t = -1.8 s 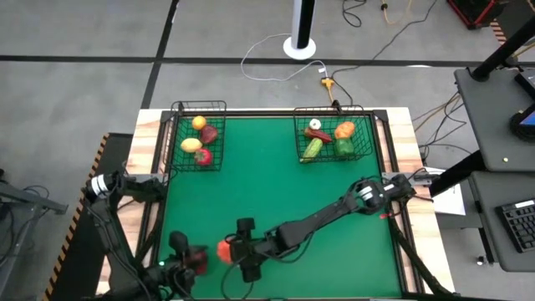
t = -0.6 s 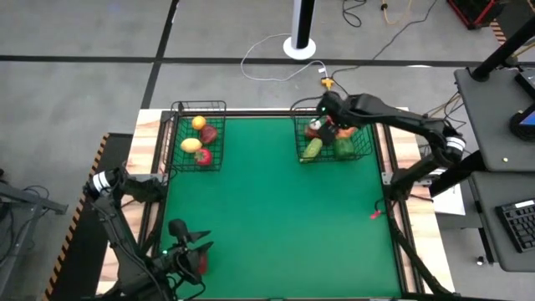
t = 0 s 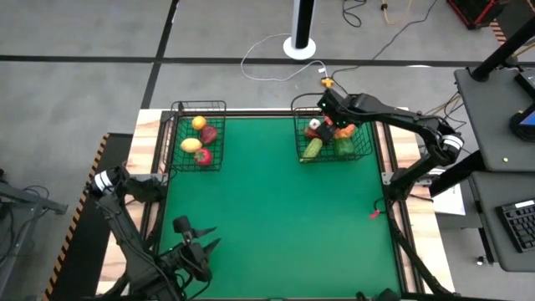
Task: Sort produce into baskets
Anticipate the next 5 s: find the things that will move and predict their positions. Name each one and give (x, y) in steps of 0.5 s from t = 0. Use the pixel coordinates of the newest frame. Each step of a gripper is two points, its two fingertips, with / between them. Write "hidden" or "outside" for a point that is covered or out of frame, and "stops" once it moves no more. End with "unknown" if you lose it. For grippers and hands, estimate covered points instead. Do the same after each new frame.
light red tomato: (331, 125) (332, 135) (329, 142) (326, 148) stops
robot's left gripper: (217, 229)/(221, 238) (217, 227)/(221, 235) (189, 255)/(196, 260) (169, 268)/(182, 273) (172, 268)/(190, 273) (186, 268)/(203, 274) (185, 267)/(207, 274) (189, 268)/(210, 278) (184, 264)/(207, 270) (184, 257)/(207, 262) (186, 260)/(207, 264)
robot's right gripper: (327, 125)/(338, 117) (323, 128)/(336, 117) (313, 143)/(323, 129) (309, 157)/(317, 141) stops

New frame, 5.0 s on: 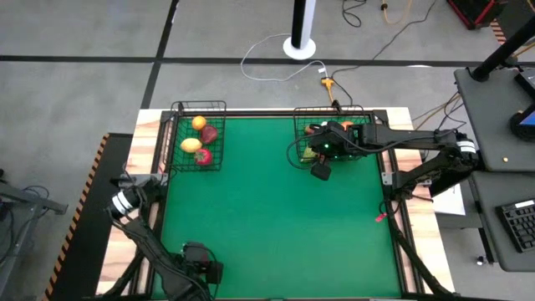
dark red apple: (196, 261) (204, 262) (228, 242) (232, 197) (212, 149) (199, 138) (195, 131) (194, 135) (191, 145) (191, 151) (192, 154)
robot's left gripper: (186, 260)/(207, 264) (192, 260)/(210, 265) (219, 242)/(235, 255) (230, 191)/(245, 207) (201, 141)/(217, 152) (185, 128)/(201, 137) (187, 120)/(201, 131) (187, 120)/(201, 130) (180, 137)/(194, 148) (181, 138)/(196, 150) (193, 138)/(208, 153)
robot's right gripper: (309, 160)/(315, 143) (309, 160)/(315, 143) (304, 164)/(308, 147) (301, 165)/(305, 148) (312, 159)/(317, 143) (310, 167)/(314, 151) stops

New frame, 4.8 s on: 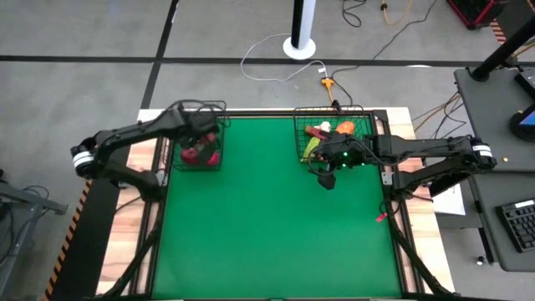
robot's left gripper: (184, 138)/(200, 150) (211, 150)/(223, 168) (226, 161)/(236, 183) (211, 152)/(220, 172) (191, 141)/(198, 159) (199, 149)/(204, 168) (194, 141)/(203, 159) (202, 148)/(211, 164) stops
robot's right gripper: (308, 169)/(313, 153) (299, 177)/(302, 159) (295, 185)/(294, 165) (310, 181)/(308, 161) (329, 180)/(326, 161) (342, 181)/(339, 161) (345, 183)/(342, 163) (342, 181)/(340, 162) (336, 180)/(337, 162) stops

